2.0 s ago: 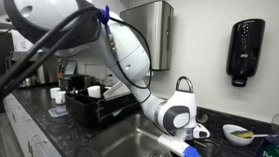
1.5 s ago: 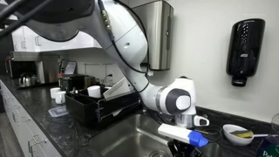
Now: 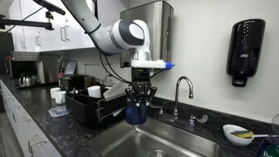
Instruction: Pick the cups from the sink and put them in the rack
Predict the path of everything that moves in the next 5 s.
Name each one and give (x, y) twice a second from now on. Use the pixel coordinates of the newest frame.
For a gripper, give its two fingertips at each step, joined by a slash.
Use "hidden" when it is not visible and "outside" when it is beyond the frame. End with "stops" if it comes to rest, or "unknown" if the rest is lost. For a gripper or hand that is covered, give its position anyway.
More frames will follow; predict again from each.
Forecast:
dark blue cup: (136, 112) (132, 90) (123, 86) (113, 83) (104, 80) (99, 79) (99, 80) (102, 82) stops
gripper: (144, 113)/(140, 113) (140, 89)/(137, 90) (129, 81)/(126, 81) (118, 81)/(115, 81) (111, 81)/(108, 81) (105, 80)/(102, 80) (103, 80)/(100, 79) (107, 83)/(105, 83) (107, 83)/(104, 83) (107, 83)/(104, 83) (105, 85)/(102, 84)

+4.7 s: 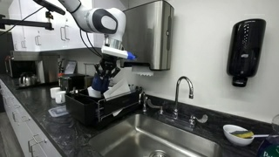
white cup: (94, 92) (94, 92) (94, 92) (94, 92) (94, 92) (93, 92) (93, 92) (91, 91) (89, 91) stops
gripper: (106, 84)/(103, 84) (105, 84)/(102, 84) (109, 83)/(106, 83) (110, 80)/(107, 80) (107, 82)/(104, 82) (107, 82)/(104, 83) (106, 82)/(103, 83) (105, 83)/(102, 83) (102, 82)/(100, 82) (104, 81)/(101, 82) (106, 83)/(103, 84)

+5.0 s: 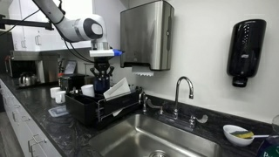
dark blue cup: (102, 85) (101, 88) (100, 90) (100, 91) (99, 92) (98, 92) (97, 92) (94, 92) stops
gripper: (106, 83)/(103, 84) (105, 86)/(102, 86) (102, 88)/(99, 88) (101, 89)/(99, 89) (101, 91)/(99, 91) (102, 92)/(97, 93) (105, 90)/(92, 91) (101, 81)/(85, 81) (105, 71)/(88, 70) (113, 61)/(95, 61) (123, 52)/(106, 53)

